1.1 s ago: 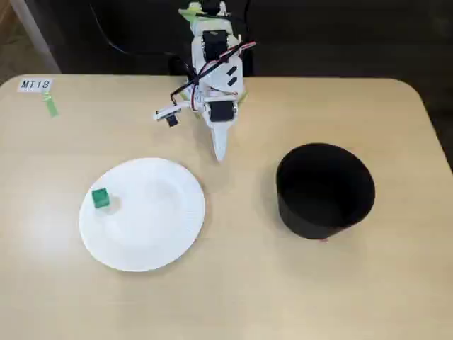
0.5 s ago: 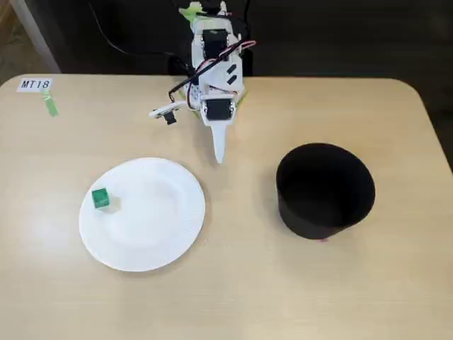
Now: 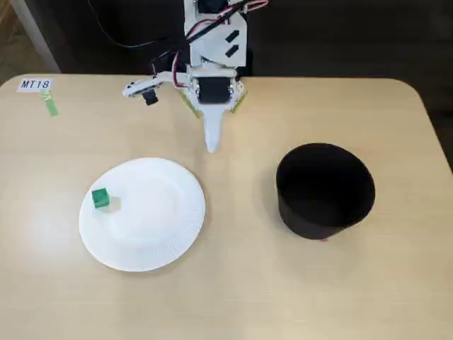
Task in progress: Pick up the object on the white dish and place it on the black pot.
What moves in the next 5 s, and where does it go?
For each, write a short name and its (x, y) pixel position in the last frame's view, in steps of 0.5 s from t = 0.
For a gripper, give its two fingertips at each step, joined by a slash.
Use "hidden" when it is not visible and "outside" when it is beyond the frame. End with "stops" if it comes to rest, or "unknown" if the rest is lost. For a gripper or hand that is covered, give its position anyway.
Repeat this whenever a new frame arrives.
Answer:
small green cube: (101, 198) (101, 198) (101, 198) (101, 198) (101, 198) (101, 198) (102, 197) (108, 198) (119, 207) (253, 195) (274, 199)
gripper: (212, 151)/(212, 151) (157, 167)/(157, 167) (114, 160)/(114, 161) (108, 176)/(93, 181) (112, 180)/(82, 193) (113, 186)/(84, 200) (113, 192)/(90, 203) (112, 194)/(101, 200) (122, 204)/(111, 210) (254, 190)/(252, 199) (329, 170)/(335, 179)

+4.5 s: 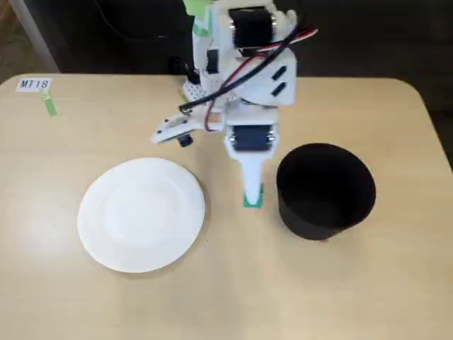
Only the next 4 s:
small green cube: (253, 195) (274, 199) (294, 202) (311, 205) stops
gripper: (254, 190)/(252, 199) (329, 170)/(335, 179) (322, 186)/(329, 195) (319, 186)/(347, 222) (320, 162)/(321, 164) (238, 99)/(238, 99) (209, 135)/(209, 135) (209, 151)/(209, 151) (211, 158)/(211, 158)

